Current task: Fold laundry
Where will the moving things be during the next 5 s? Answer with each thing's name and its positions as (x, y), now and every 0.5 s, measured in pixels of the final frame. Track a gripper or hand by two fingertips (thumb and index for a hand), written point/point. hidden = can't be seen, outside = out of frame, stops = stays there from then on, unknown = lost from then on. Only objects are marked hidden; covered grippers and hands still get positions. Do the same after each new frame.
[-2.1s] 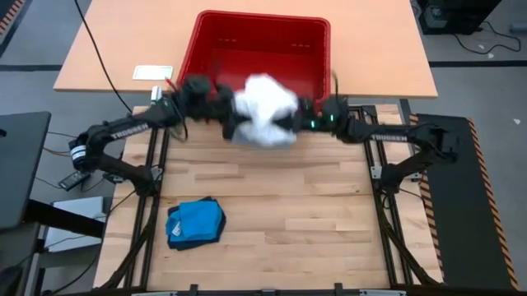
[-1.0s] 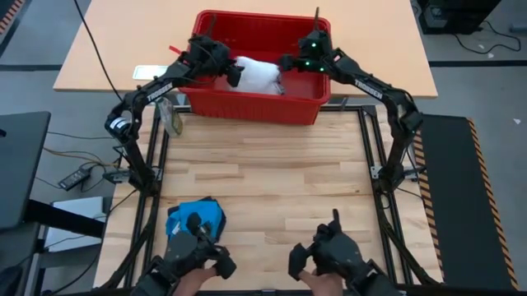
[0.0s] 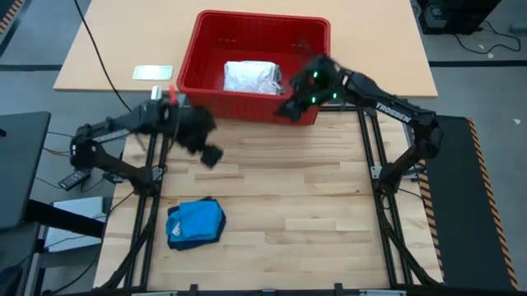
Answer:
bright blue folded garment: (195, 220) (195, 220) (229, 222) (254, 206) (258, 205) (262, 190) (266, 175) (263, 109) (251, 65) (256, 74) (259, 74)
navy folded garment: (196, 224) (196, 224) (230, 225) (255, 210) (258, 208) (261, 193) (263, 177) (261, 110) (250, 65) (255, 73) (257, 70)
hand on the left: outside outside outside outside outside outside outside outside (214, 277)/(197, 265) (211, 272)/(189, 258) outside
hand on the right: outside outside outside outside outside outside outside outside (285, 268)/(303, 259) (291, 260)/(314, 249) outside
robot's left gripper: (213, 150)/(221, 157) (194, 216)/(203, 223) (228, 223)/(236, 227) (242, 202)/(250, 209) (235, 206)/(243, 211) (251, 210)/(256, 213) (260, 203)/(260, 203) (262, 104)/(262, 105) (238, 68)/(239, 69) (229, 65)/(237, 70) (247, 104)/(248, 114)
robot's right gripper: (272, 113)/(278, 106) (272, 152)/(277, 140) (289, 169)/(295, 155) (289, 190)/(296, 179) (281, 200)/(288, 193) (269, 209)/(275, 204) (264, 201)/(264, 201) (261, 97)/(261, 96) (253, 63)/(254, 63) (268, 61)/(277, 60) (288, 98)/(292, 89)

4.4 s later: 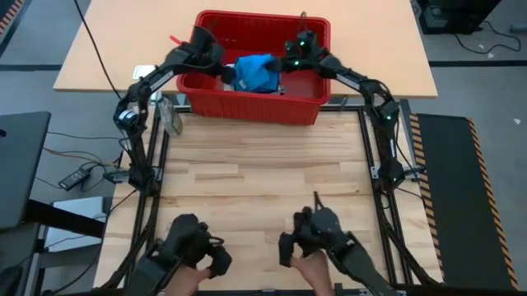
white folded garment: (252, 79) (252, 75) (252, 71) stops
red plastic bin: (255, 67) (256, 63) (256, 59) stops
robot's left gripper: (229, 74)/(237, 78) (241, 85)/(245, 95) (254, 108)/(256, 113) (256, 98)/(257, 102) (250, 148)/(250, 149) (233, 175)/(233, 175) (220, 175)/(220, 175) (212, 179)/(212, 179) stops
robot's right gripper: (262, 67)/(269, 67) (284, 80)/(290, 72) (298, 113)/(301, 108) (304, 112)/(306, 109) (319, 156)/(319, 155) (328, 176)/(328, 176) (334, 173)/(334, 173) (330, 178)/(330, 178) stops

